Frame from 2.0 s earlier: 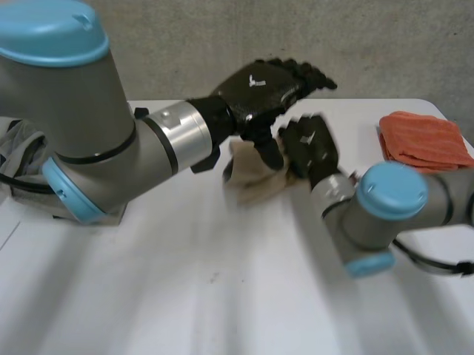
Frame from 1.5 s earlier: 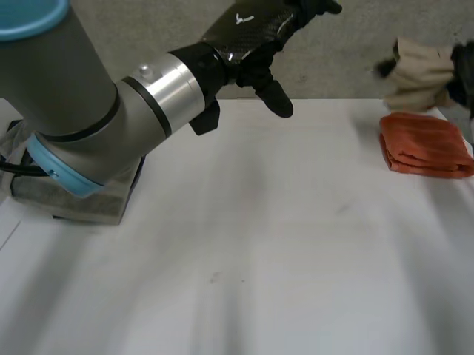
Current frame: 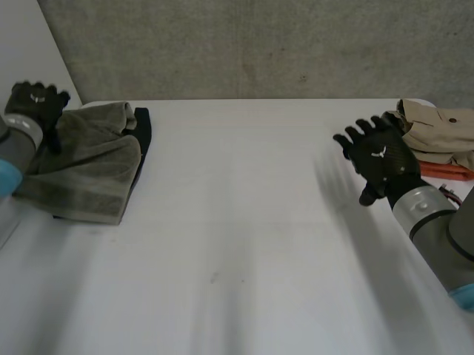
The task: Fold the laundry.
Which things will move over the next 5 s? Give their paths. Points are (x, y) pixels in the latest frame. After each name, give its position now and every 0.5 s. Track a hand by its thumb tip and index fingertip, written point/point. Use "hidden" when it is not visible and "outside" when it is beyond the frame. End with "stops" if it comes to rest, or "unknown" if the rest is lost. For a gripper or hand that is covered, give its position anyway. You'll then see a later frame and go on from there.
grey towel: (78, 164) (135, 179) (192, 195) (248, 210) (261, 196) (268, 169) (265, 180) (263, 186) stops
left robot hand: (56, 151)/(66, 96) (102, 185)/(118, 126) (149, 219)/(170, 156) (196, 253)/(221, 186) (205, 218)/(221, 177) (190, 146)/(199, 118) (177, 194)/(190, 160) (173, 238)/(190, 194) (179, 219)/(192, 189) (187, 220)/(201, 185) (191, 217)/(203, 185)
right robot hand: (364, 202)/(336, 138) (357, 213)/(327, 150) (349, 224)/(317, 162) (341, 235)/(307, 175) (315, 197)/(295, 161) (310, 127)/(286, 96) (341, 175)/(316, 126) (351, 223)/(326, 163) (347, 231)/(322, 175) (347, 235)/(322, 177) (347, 234)/(321, 179)

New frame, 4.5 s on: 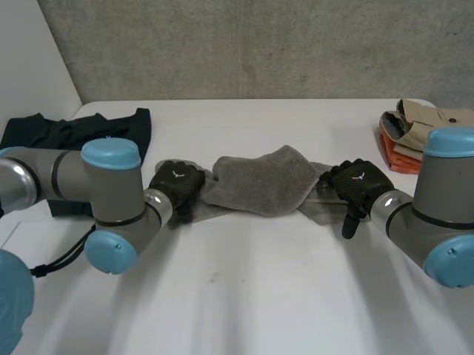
grey towel: (263, 186) (263, 186) (263, 186) (265, 162) (266, 137) (268, 112) (280, 158) (268, 58) (256, 199) (258, 196) (261, 193)
left robot hand: (187, 220)/(201, 185) (191, 217)/(203, 185) (195, 214)/(205, 185) (159, 159)/(167, 134) (123, 104)/(130, 84) (87, 49)/(92, 33) (113, 99)/(119, 86) (105, 37)/(110, 24) (115, 250)/(130, 226) (134, 205)/(149, 166) (150, 170)/(165, 116)
right robot hand: (347, 235)/(322, 177) (347, 234)/(321, 179) (347, 234)/(319, 180) (387, 170)/(364, 127) (426, 106)/(409, 74) (465, 43)/(453, 21) (440, 105)/(424, 90) (424, 35)/(419, 11) (396, 238)/(378, 220) (383, 196)/(366, 165) (379, 171)/(363, 128)

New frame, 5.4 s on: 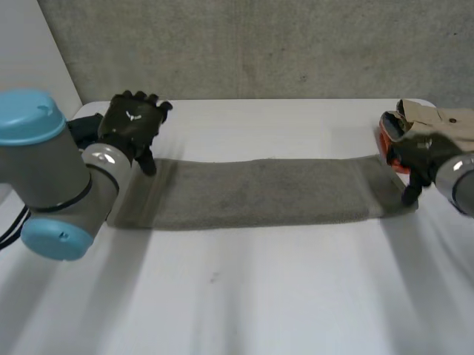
grey towel: (261, 193) (262, 193) (263, 192) (260, 198) (256, 209) (250, 212) (243, 213) (243, 213) (237, 213) (226, 195) (381, 41)
left robot hand: (151, 172)/(170, 106) (149, 176)/(167, 109) (147, 180)/(165, 112) (156, 179)/(175, 110) (173, 177)/(195, 105) (196, 207)/(211, 139) (220, 245)/(226, 183) (218, 187)/(245, 118) (258, 192)/(313, 121) (250, 182)/(308, 114) (250, 124)/(300, 32)
right robot hand: (407, 202)/(390, 160) (339, 191)/(320, 157) (271, 180)/(251, 154) (262, 177)/(242, 150) (290, 177)/(272, 145) (287, 202)/(268, 159) (276, 232)/(255, 178) (277, 227)/(244, 165) (265, 248)/(237, 197) (256, 215)/(235, 179) (418, 49)/(404, 21)

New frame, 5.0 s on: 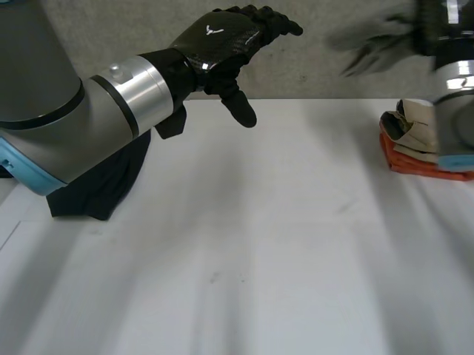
grey towel: (381, 41) (435, 120) (437, 119) stops
dark navy shorts: (81, 160) (81, 160) (81, 160) (81, 160) (138, 179) (233, 212) (233, 218) (210, 203) (212, 189) (248, 216) (256, 233)
left robot hand: (250, 124)/(300, 32) (266, 152)/(316, 68) (175, 151)/(208, 89) (85, 151)/(100, 110) (140, 176)/(157, 139) (292, 218)/(324, 172) (178, 210)/(210, 149) (131, 189)/(145, 145) (187, 154)/(200, 128) (265, 201)/(286, 165) (200, 173)/(224, 127)
right robot hand: (418, 49)/(404, 21) (459, 146)/(454, 100) (420, 171)/(406, 119) (381, 196)/(358, 138) (378, 205)/(353, 142) (398, 202)/(376, 136) (350, 216)/(315, 155) (311, 240)/(278, 185) (349, 223)/(324, 158) (375, 211)/(359, 149) (322, 223)/(311, 175)

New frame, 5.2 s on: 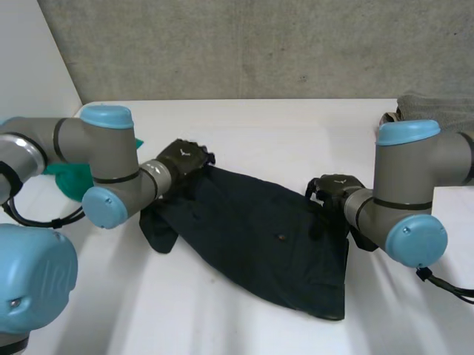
dark navy shorts: (256, 233) (264, 79) (244, 143) (234, 177) (237, 192) (256, 217) (266, 91) (254, 132) (242, 224) (237, 251) (234, 245)
left robot hand: (192, 192)/(212, 161) outside (173, 211)/(184, 185) (161, 210)/(178, 160) (163, 233)/(174, 212) (147, 314)/(169, 288) outside (173, 221)/(185, 196) (181, 232)/(197, 207) (180, 240)/(198, 205) (171, 244)/(191, 192)
right robot hand: (315, 234)/(307, 201) outside (315, 197)/(301, 170) (319, 219)/(300, 189) (330, 235)/(308, 205) (360, 242)/(330, 220) (358, 77)/(343, 64) (333, 142)/(319, 121) (346, 255)/(326, 230) (352, 278)/(328, 252) (343, 258)/(319, 230)

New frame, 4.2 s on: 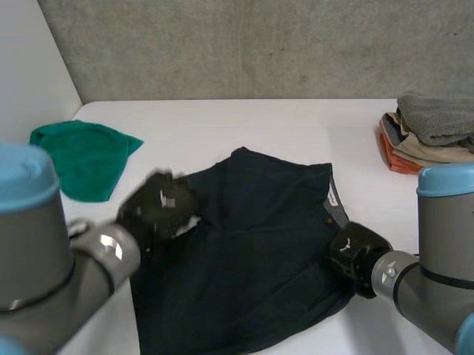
dark navy shorts: (238, 255) (236, 249) (233, 243) (230, 237) (230, 237) (225, 212) (240, 146) (270, 64) (267, 132) (256, 238) (254, 189)
left robot hand: (185, 238)/(203, 213) (177, 242)/(196, 200) (168, 245)/(188, 187) (159, 248)/(181, 175) (170, 342)/(191, 292) (160, 260)/(176, 224) outside outside outside (190, 351)/(207, 328) (182, 243)/(200, 222)
right robot hand: (357, 290)/(334, 265) (348, 270)/(324, 243) (339, 250)/(315, 221) (330, 230)/(305, 200) (327, 221)/(305, 193) (362, 198)/(329, 168) outside outside outside (381, 305)/(350, 276) (355, 259)/(329, 234)

